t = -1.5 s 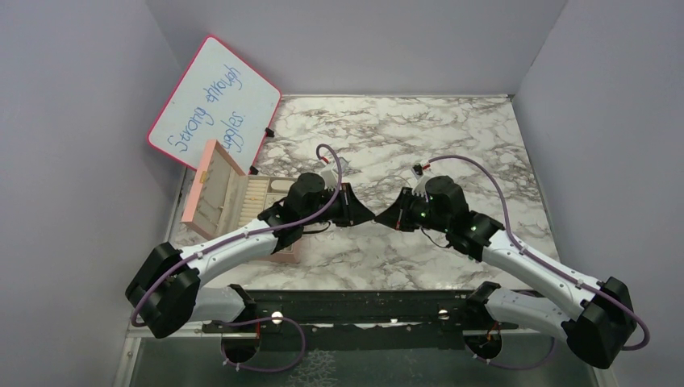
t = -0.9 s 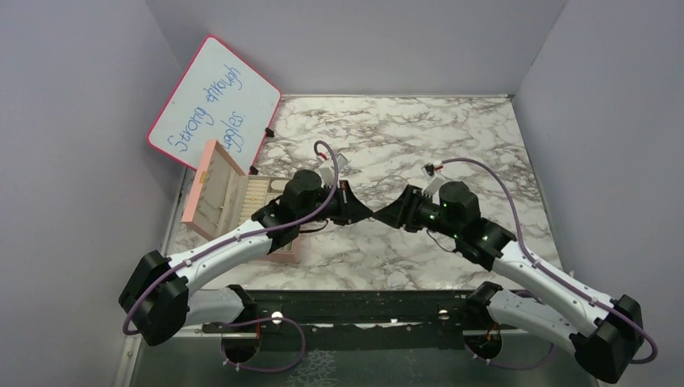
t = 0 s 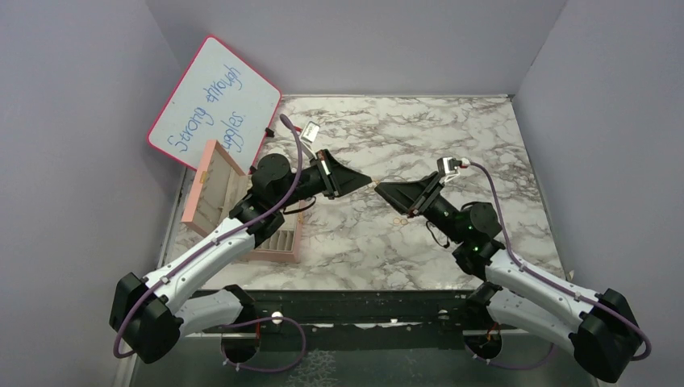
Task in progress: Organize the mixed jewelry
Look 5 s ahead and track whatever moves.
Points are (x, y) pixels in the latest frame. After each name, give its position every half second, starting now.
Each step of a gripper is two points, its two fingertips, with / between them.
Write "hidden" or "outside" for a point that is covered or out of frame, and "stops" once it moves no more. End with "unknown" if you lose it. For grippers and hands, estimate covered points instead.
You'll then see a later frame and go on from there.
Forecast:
gold ring: (373, 184) (372, 184) (372, 185) (371, 184) (368, 183) (336, 186) (291, 191) hidden (249, 204) stops
robot's left gripper: (371, 177)/(371, 177) (371, 177)/(371, 177) (370, 180)/(370, 180) (369, 180)/(369, 180) (356, 180)/(366, 179) (302, 159)/(329, 164) (232, 146)/(270, 151) (202, 147)/(245, 143) (192, 147)/(236, 141) stops
robot's right gripper: (380, 183)/(377, 185) (377, 179)/(374, 182) (376, 179)/(375, 180) (376, 180)/(375, 180) (372, 175)/(372, 175) (351, 174)/(351, 174) (279, 186)/(279, 186) (250, 188)/(250, 188) (247, 205)/(247, 205) stops

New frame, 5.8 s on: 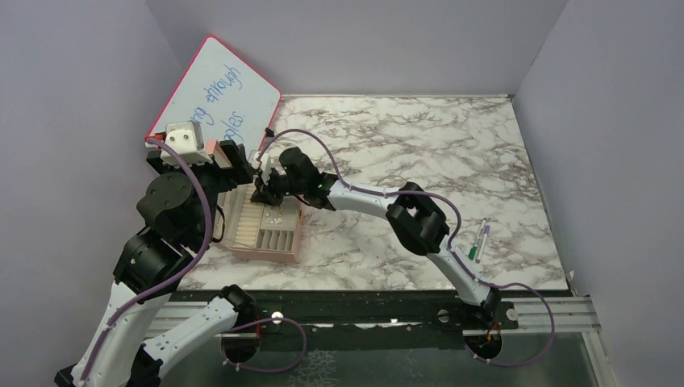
pink jewelry box: (245, 207) (245, 207) (245, 207) (245, 207) (245, 207) (245, 207) (245, 207) (245, 207) (251, 205) (273, 204) (299, 204)
gold ring: (251, 201) (251, 201) (251, 201) (251, 201) (251, 201) (251, 201) hidden hidden hidden hidden (310, 204)
robot's left gripper: (197, 150)/(241, 145) (198, 151)/(242, 145) (198, 152)/(242, 146) (198, 152)/(243, 146) (200, 151)/(244, 146) (219, 157)/(260, 154) (242, 172)/(279, 170) (246, 176)/(282, 173) (253, 182)/(288, 179) (269, 200)/(301, 196) (271, 230)/(297, 221)
robot's right gripper: (251, 201)/(251, 200) (249, 201)/(249, 200) (250, 201)/(250, 201) (249, 204)/(250, 200) (252, 204)/(257, 194) (280, 178)/(291, 170) (296, 177)/(302, 173) (298, 183)/(302, 179) (304, 179)/(306, 178) (346, 195)/(348, 195) (355, 229)/(358, 230)

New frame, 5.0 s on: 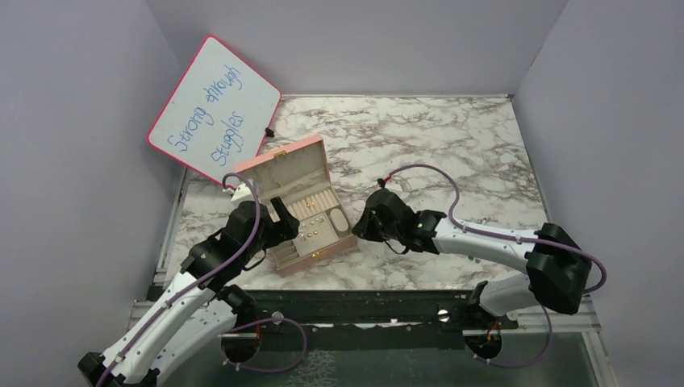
gold ring: hidden hidden hidden (404, 221) (404, 221) (404, 221) (404, 220) (402, 215) (402, 217) (394, 212) (379, 204)
robot's left gripper: (271, 230)/(297, 221) (292, 213)/(306, 209) (303, 202)/(319, 198) (310, 202)/(328, 199) (310, 206)/(327, 203) (310, 206)/(327, 203) (310, 206)/(327, 203) (310, 206)/(327, 203) (309, 207)/(327, 204) (319, 208)/(343, 203) (357, 215)/(371, 211)
robot's right gripper: (355, 230)/(358, 230) (364, 222)/(372, 222) (395, 206)/(403, 208) (409, 220)/(416, 222) (409, 219)/(413, 220) (407, 216)/(413, 217) (406, 212)/(411, 213) (403, 206)/(411, 206) (404, 210)/(405, 210) (400, 201)/(400, 201) (376, 202)/(376, 202)

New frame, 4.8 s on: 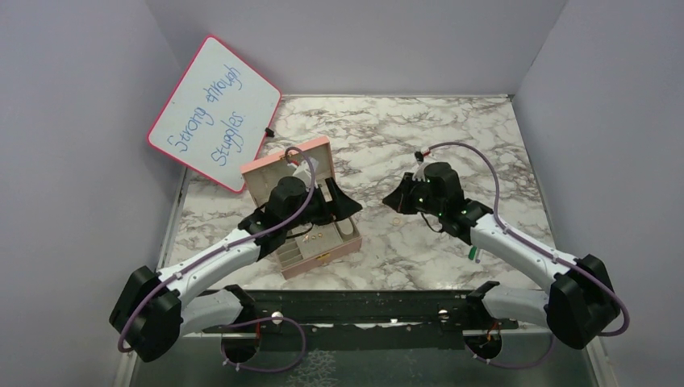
gold ring: (383, 203) (375, 205) (371, 206) (372, 202) (372, 197) (373, 193) (373, 193) (367, 194) (347, 201) (338, 202) (328, 203)
robot's left gripper: (343, 210)/(361, 206) (365, 212)/(373, 210) (369, 205)/(369, 205) (370, 201)/(370, 201) (370, 196)/(370, 196) (371, 190)/(371, 190) (371, 189)/(371, 189) (354, 199)/(362, 196) (294, 190)/(319, 186) (264, 189)/(297, 188) (259, 192)/(292, 191)
robot's right gripper: (385, 199)/(385, 199) (372, 203)/(372, 203) (371, 203)/(371, 203) (374, 201)/(381, 202) (376, 192)/(376, 195) (375, 190)/(374, 190) (374, 190)/(374, 190) (373, 185)/(373, 185) (348, 197)/(348, 197) (326, 196)/(326, 196) (324, 198)/(324, 198)

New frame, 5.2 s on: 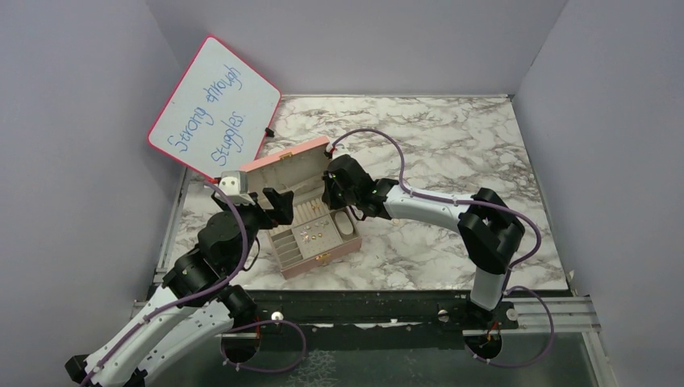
robot's left gripper: (257, 192)/(291, 191) (256, 193)/(289, 191) (256, 193)/(289, 192) (256, 193)/(289, 192) (256, 193)/(289, 192) (256, 193)/(289, 192) (255, 193)/(289, 192) (255, 194)/(289, 192) (259, 194)/(292, 193) (283, 199)/(314, 202) (304, 206)/(333, 209)
robot's right gripper: (324, 198)/(324, 198) (322, 199)/(322, 199) (322, 200)/(322, 200) (322, 200)/(322, 200) (323, 200)/(323, 200) (321, 202)/(321, 202) (322, 202)/(322, 202) (320, 201)/(325, 200) (332, 189)/(339, 188) (393, 199)/(403, 201) (400, 215)/(404, 215)

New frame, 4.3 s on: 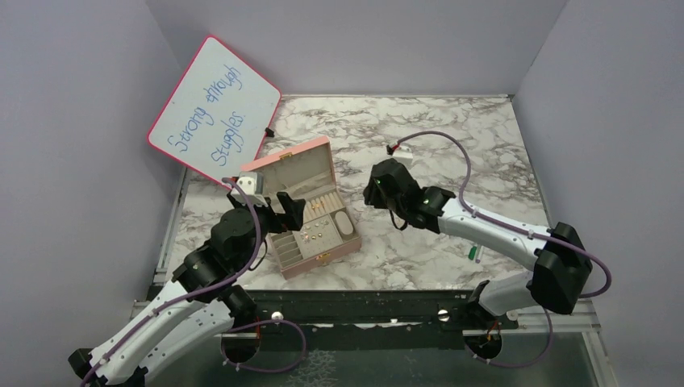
small gold ring: (397, 222) (397, 222) (397, 222) (397, 222) (397, 222) (398, 220) (386, 210) (378, 209) (377, 210) (379, 207) (384, 197)
robot's left gripper: (271, 198)/(303, 199) (298, 205)/(328, 209) (306, 206)/(335, 208) (307, 204)/(336, 207) (307, 204)/(336, 207) (314, 209)/(341, 211) (347, 205)/(365, 203) (368, 206)/(378, 205) (376, 205)/(376, 205) (377, 203)/(377, 203) (383, 192)/(383, 192)
robot's right gripper: (366, 190)/(376, 191) (401, 210)/(406, 210) (398, 216)/(402, 216) (396, 216)/(398, 216) (397, 219)/(399, 219) (401, 219)/(401, 219) (388, 206)/(388, 206) (381, 206)/(381, 206) (379, 208)/(379, 208) (382, 204)/(387, 207) (388, 193)/(389, 192)

